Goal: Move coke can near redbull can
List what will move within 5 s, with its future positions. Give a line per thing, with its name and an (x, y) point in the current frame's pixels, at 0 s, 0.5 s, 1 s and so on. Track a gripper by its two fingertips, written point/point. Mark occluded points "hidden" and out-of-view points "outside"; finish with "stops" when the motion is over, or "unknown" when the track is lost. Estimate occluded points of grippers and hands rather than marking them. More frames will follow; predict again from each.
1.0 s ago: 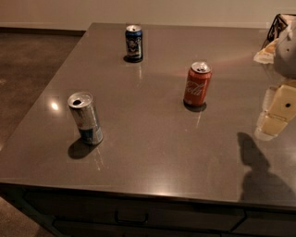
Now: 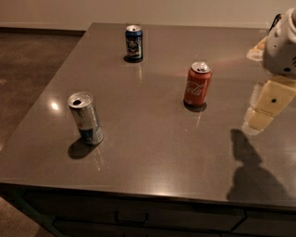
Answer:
red coke can: (197, 85) (197, 85) (197, 85) (197, 85) (197, 85) (196, 85) (193, 86) (184, 90) (163, 102) (145, 113) (128, 124)
robot gripper: (250, 131)/(248, 56) (233, 122)/(242, 54) (214, 112)/(231, 57) (199, 105)/(221, 60) (191, 100)/(211, 63) (185, 94)/(202, 65) (183, 89)/(197, 66) (175, 91)/(185, 69) (154, 105)/(162, 77) (135, 117)/(142, 88) (117, 130)/(122, 99)

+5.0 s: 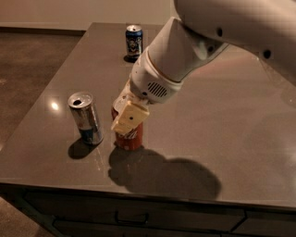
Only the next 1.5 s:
red coke can: (128, 124) (125, 125) (122, 127) (121, 128)
robot gripper: (117, 130)/(122, 99) (114, 136)/(120, 97) (110, 142)/(117, 95) (108, 147)/(116, 93)

